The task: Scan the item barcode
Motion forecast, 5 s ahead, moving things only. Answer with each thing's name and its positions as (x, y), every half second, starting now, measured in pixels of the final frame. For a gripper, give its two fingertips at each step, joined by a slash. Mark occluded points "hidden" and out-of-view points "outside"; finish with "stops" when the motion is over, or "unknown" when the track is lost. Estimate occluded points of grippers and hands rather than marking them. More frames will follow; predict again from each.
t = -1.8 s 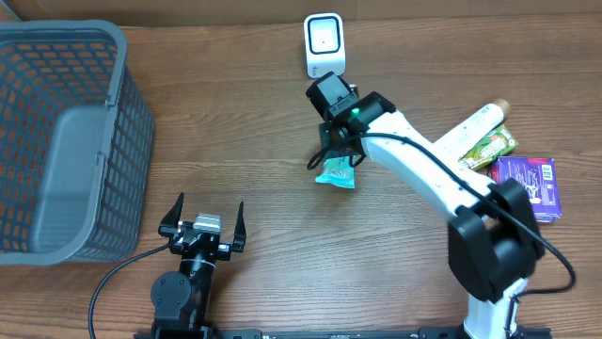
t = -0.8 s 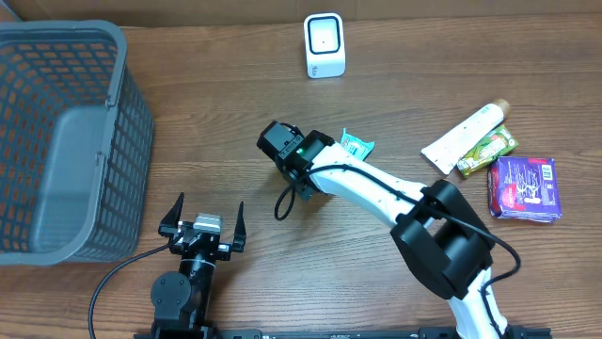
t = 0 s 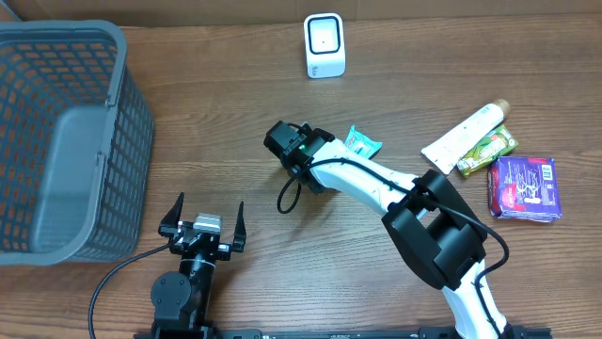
teal wipes packet: (354, 153) (329, 168) (330, 173) (340, 176) (353, 176) (350, 174) (347, 169) (347, 165) (347, 165) hidden (340, 147)
robot's right gripper: (341, 166)/(341, 166) (323, 163)/(323, 163) (314, 146)/(314, 146) (360, 162)/(360, 162) (381, 152)/(400, 158) (367, 202)/(367, 202) (381, 154)/(381, 154) (344, 144)/(350, 144) (316, 168)/(316, 168) (337, 195)/(337, 195) (385, 163)/(386, 163)

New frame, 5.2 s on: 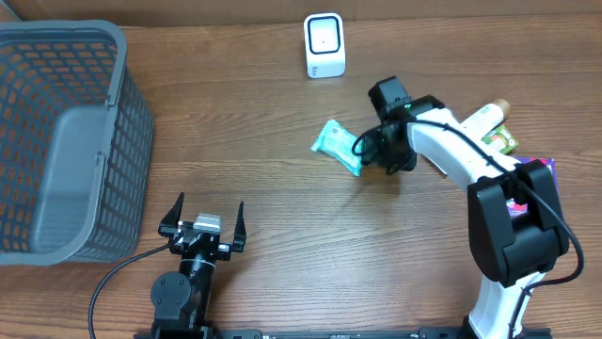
teal wipes packet: (340, 147) (340, 145) (338, 144) (340, 145) (348, 152) (349, 114) (358, 78) (354, 32) (347, 6) (336, 6) (331, 7)
robot's right gripper: (370, 164)/(396, 165) (363, 153)/(379, 163) (343, 152)/(357, 165) (355, 151)/(355, 151) (376, 160)/(377, 160) (371, 109)/(371, 109) (381, 89)/(381, 89) (365, 28)/(365, 28) outside (345, 2)/(345, 2) (329, 9)/(329, 9)

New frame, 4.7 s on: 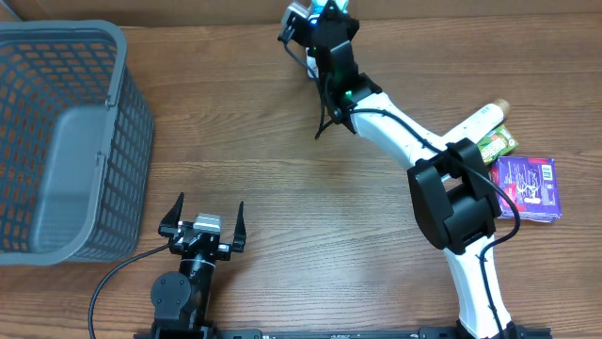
teal wipes packet: (329, 7) (333, 7) (363, 27) (411, 60) (459, 94) (463, 134) (437, 179) (432, 188) stops
robot's right gripper: (332, 7)/(332, 7) (334, 8)/(334, 8) (340, 9)/(340, 8) (327, 56)/(327, 56) (482, 102)/(482, 102) (500, 145)/(517, 158) (497, 130)/(539, 153) (460, 172)/(515, 186) (466, 161)/(523, 172) (476, 136)/(539, 135) (472, 164)/(534, 161)

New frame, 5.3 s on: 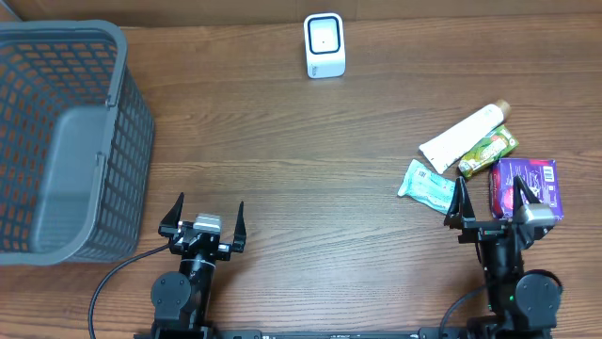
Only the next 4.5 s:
robot's right gripper: (458, 178)/(514, 176) (447, 191)/(499, 189) stops

